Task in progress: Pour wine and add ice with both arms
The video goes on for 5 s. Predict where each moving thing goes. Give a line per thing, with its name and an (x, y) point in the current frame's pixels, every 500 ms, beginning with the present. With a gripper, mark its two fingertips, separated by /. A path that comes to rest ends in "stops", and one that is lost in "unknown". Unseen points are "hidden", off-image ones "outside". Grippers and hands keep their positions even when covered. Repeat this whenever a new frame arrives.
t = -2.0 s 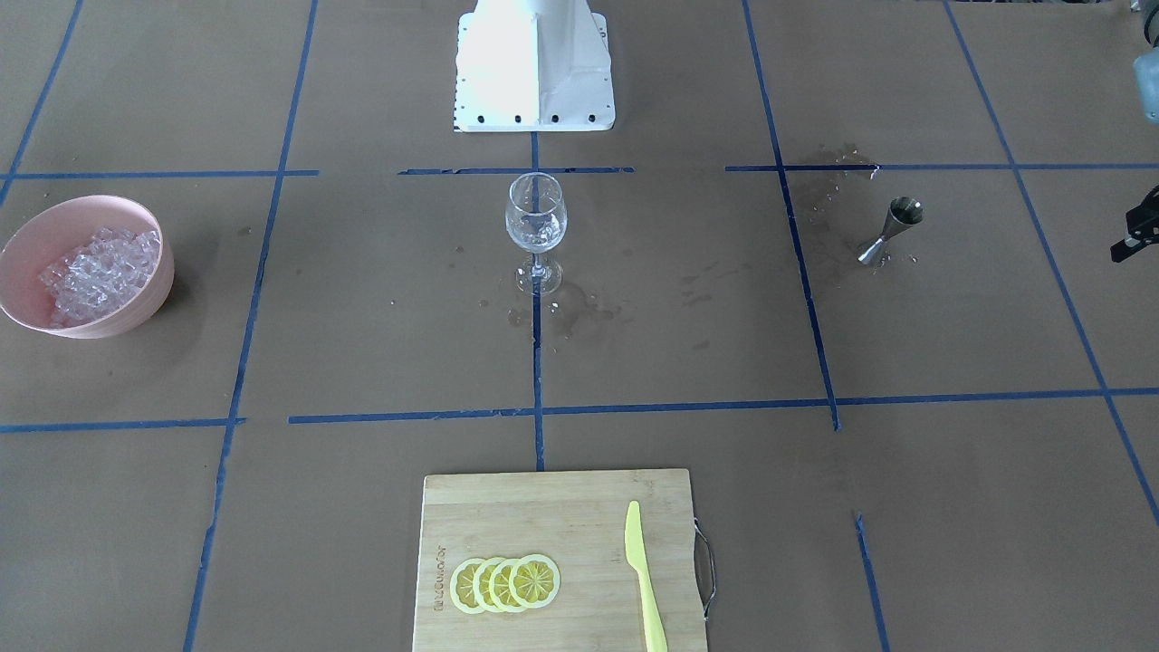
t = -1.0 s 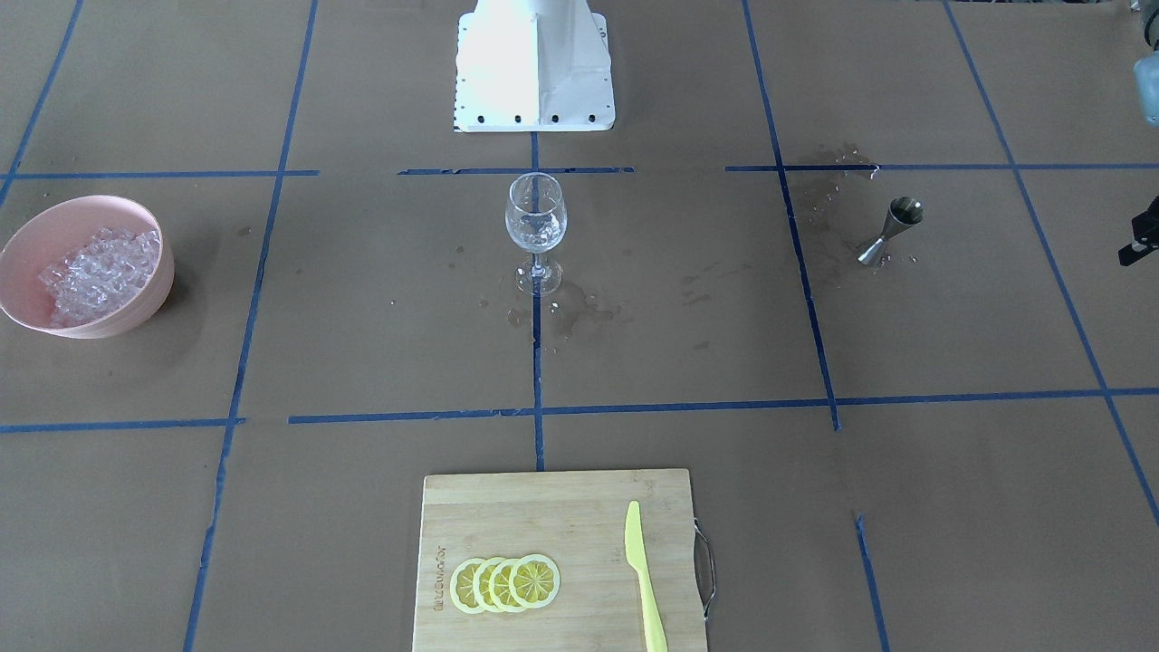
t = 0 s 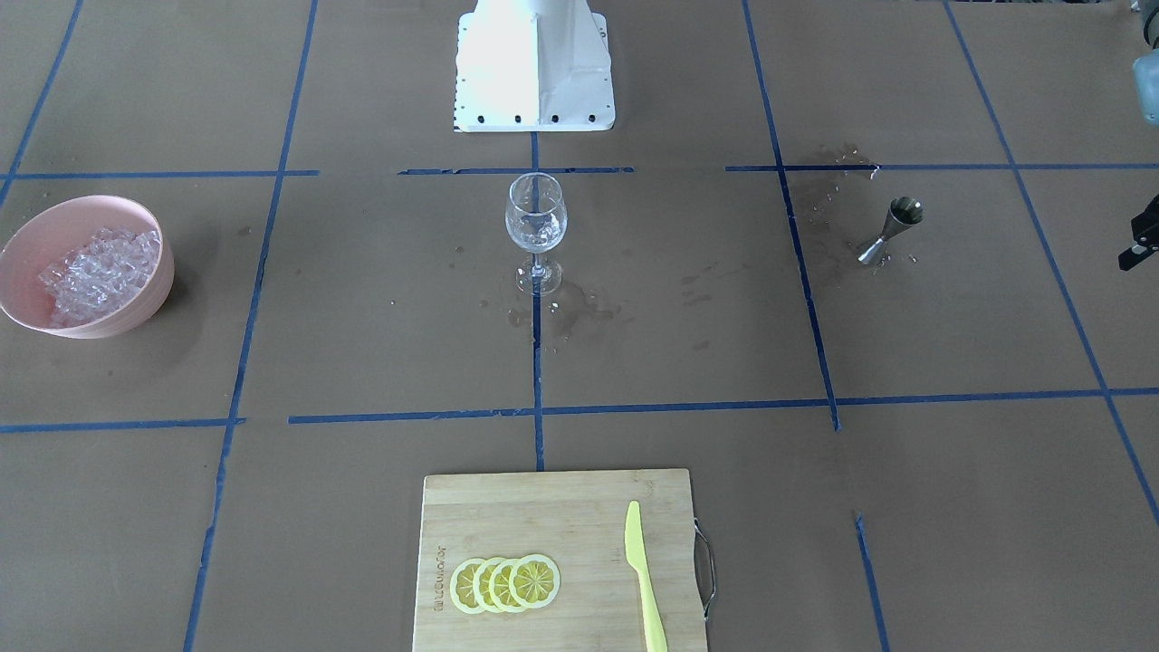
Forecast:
robot's left gripper: outside/(1121, 255) (1135, 252)/(1066, 226) (1020, 208)/(964, 186) (980, 187)/(929, 168) (918, 187)/(868, 172) (913, 206)/(859, 197) (930, 225)/(872, 223) (929, 235)/(873, 234) (914, 245)/(865, 245) (901, 252)/(874, 252) (906, 250)/(892, 250)

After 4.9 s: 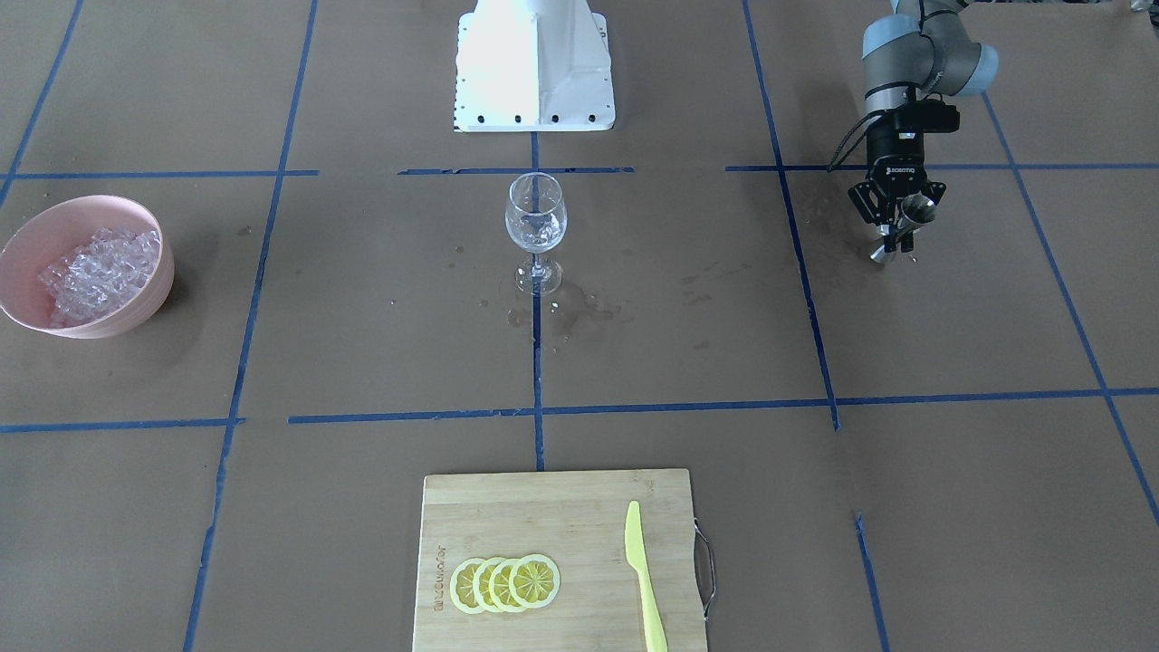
steel jigger: (902, 226) (855, 208) (809, 189) (753, 177) (672, 184) (615, 188) (600, 189) (591, 190) (584, 189) stops
robot's left gripper: (905, 252)/(891, 252) (890, 228)/(875, 227) (813, 208)/(797, 205) (708, 200)/(692, 198) (645, 220)/(630, 219) (627, 220)/(614, 220) (609, 218)/(598, 219) (594, 217)/(588, 219) (594, 214)/(592, 217) (591, 209)/(593, 211) (585, 208)/(590, 210)

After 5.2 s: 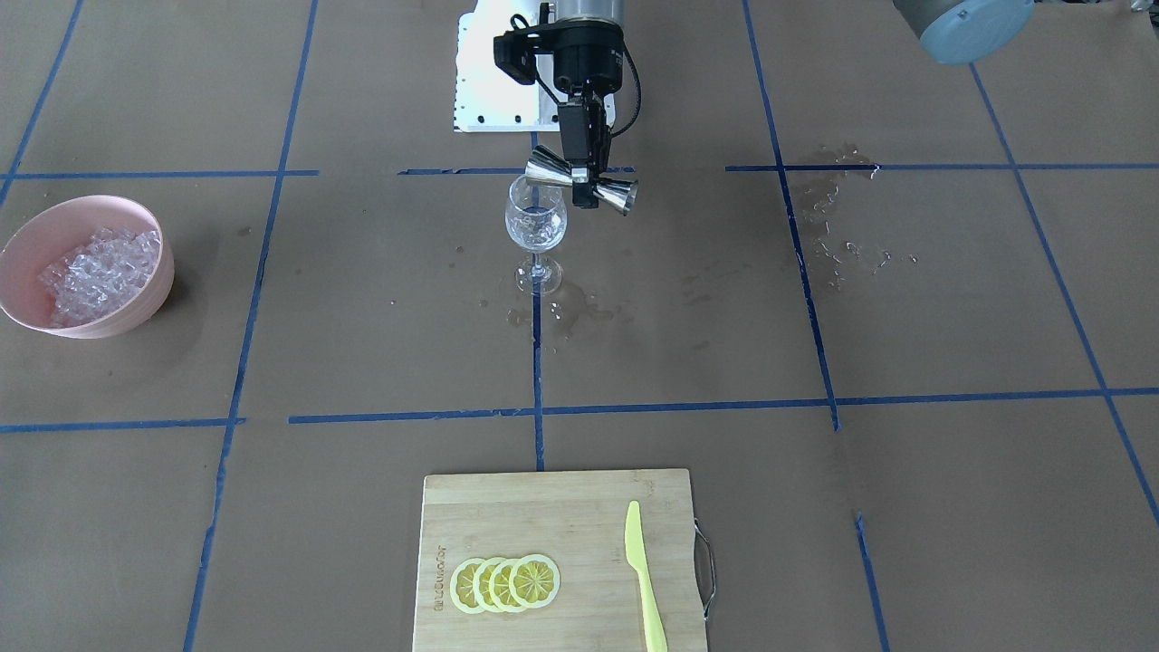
steel jigger: (579, 181) (618, 184) (721, 197) (776, 210) (820, 222) (863, 235) (866, 237) (860, 237) stops
robot's left gripper: (586, 209)/(591, 210) (625, 212)/(620, 214) (722, 230)/(708, 230) (839, 244)/(823, 241) (880, 254)/(865, 251) (869, 263)/(855, 260) (860, 262)/(847, 259) (857, 263)/(844, 260) (856, 263)/(838, 259) (863, 261)/(829, 253) (882, 244)/(825, 227)
robot's right gripper: outside outside outside outside outside outside outside stops

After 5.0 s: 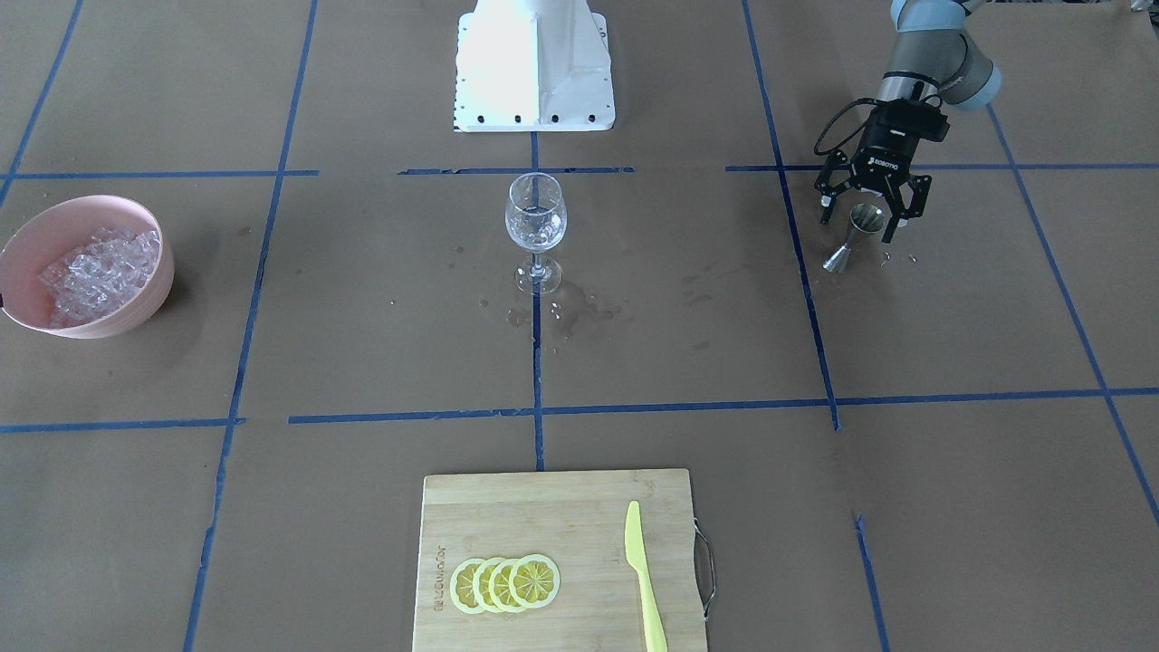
clear ice cube: (91, 275) (91, 275) (91, 275) (91, 275) (91, 275) (91, 275) (100, 277) (117, 279) (134, 282) (258, 256) (405, 223)
robot's left gripper: (882, 242)/(825, 224) (899, 206)/(846, 182) (977, 212)/(922, 186) (1051, 233)/(988, 210) (1070, 238)/(1003, 217) (1088, 243)/(1017, 226) stops
robot's right gripper: (0, 312)/outside (10, 319)/outside (42, 299)/outside (96, 266)/(28, 273) (119, 271)/(61, 275) (112, 281)/(68, 284) (98, 281)/(81, 282) (94, 276)/(78, 277) (122, 288)/(106, 290) (300, 283)/(285, 285) (466, 235)/(451, 238)

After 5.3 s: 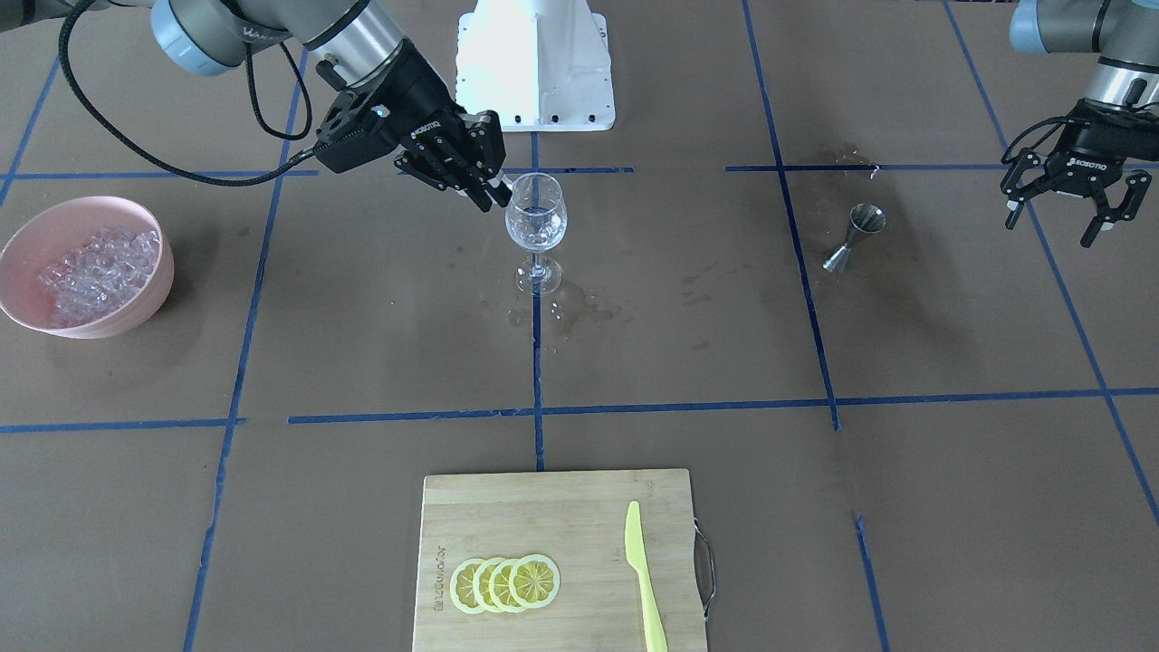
clear ice cube: (498, 203) (523, 195) (531, 216) (536, 234) stops
robot's left gripper: (1081, 245)/(1011, 228) (1080, 245)/(1010, 228) (1080, 244)/(1011, 228) (1082, 245)/(1012, 229) (1077, 243)/(1011, 225) (1146, 273)/(1071, 254) outside/(1106, 256) outside outside stops
robot's right gripper: (512, 212)/(497, 216) (538, 200)/(523, 204) (549, 196)/(527, 201) (522, 189)/(463, 202) (297, 236)/(234, 245) (60, 309)/outside outside outside outside outside outside

